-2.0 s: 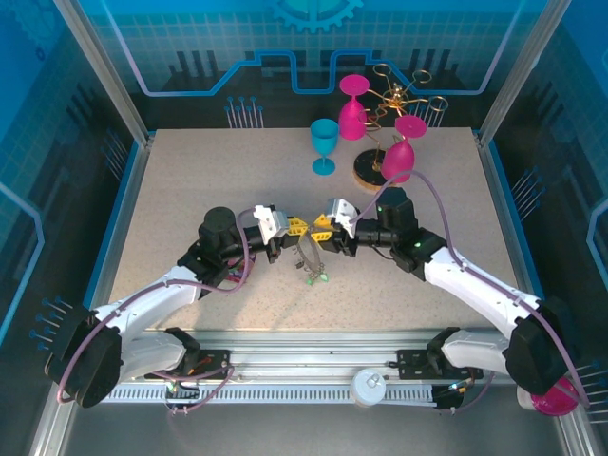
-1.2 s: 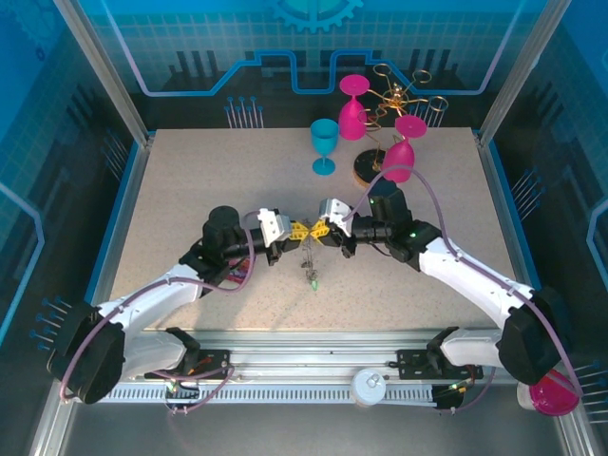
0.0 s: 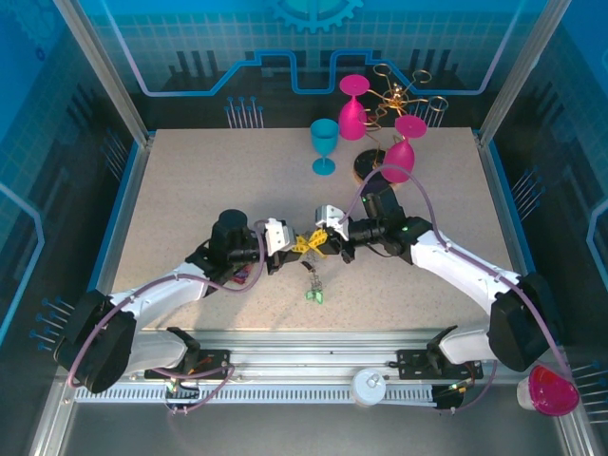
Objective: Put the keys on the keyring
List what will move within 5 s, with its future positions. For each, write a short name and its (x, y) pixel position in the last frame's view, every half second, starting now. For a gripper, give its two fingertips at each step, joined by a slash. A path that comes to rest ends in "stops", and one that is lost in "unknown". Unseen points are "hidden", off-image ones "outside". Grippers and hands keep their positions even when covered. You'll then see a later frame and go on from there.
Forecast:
robot's right gripper: (311, 244)/(311, 244) (311, 244)/(311, 243) (317, 249)/(319, 239) (319, 241)/(319, 241) (316, 241)/(317, 232) (313, 245)/(314, 241) (312, 242)/(312, 241) (315, 249)/(315, 242) (314, 244)/(314, 243) (315, 245)/(316, 237) (315, 245)/(315, 238)

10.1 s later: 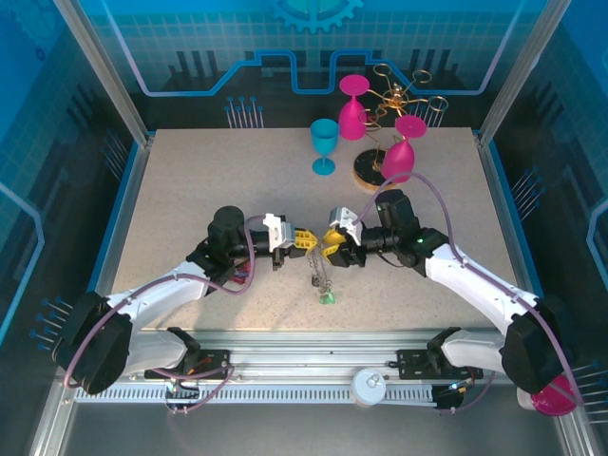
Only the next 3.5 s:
large metal keyring with keys: (317, 261) (312, 260) (310, 257) (307, 251) (303, 248) (294, 258) (304, 259) (320, 256)
key with yellow tag: (333, 239) (327, 240) (322, 236) (312, 231) (306, 228) (316, 238) (336, 248) (357, 257)
robot's left gripper: (317, 242)/(318, 242) (317, 239)/(317, 240) (314, 243)/(314, 243) (312, 235)/(314, 248) (238, 195)/(266, 212) (199, 197)/(230, 197) (206, 205)/(237, 205) (192, 213)/(223, 213)
robot's right gripper: (322, 254)/(324, 242) (314, 248)/(314, 247) (326, 244)/(326, 243) (326, 239)/(326, 239) (291, 231)/(291, 230) (308, 243)/(308, 243) (363, 252)/(366, 242) (395, 221)/(414, 213)

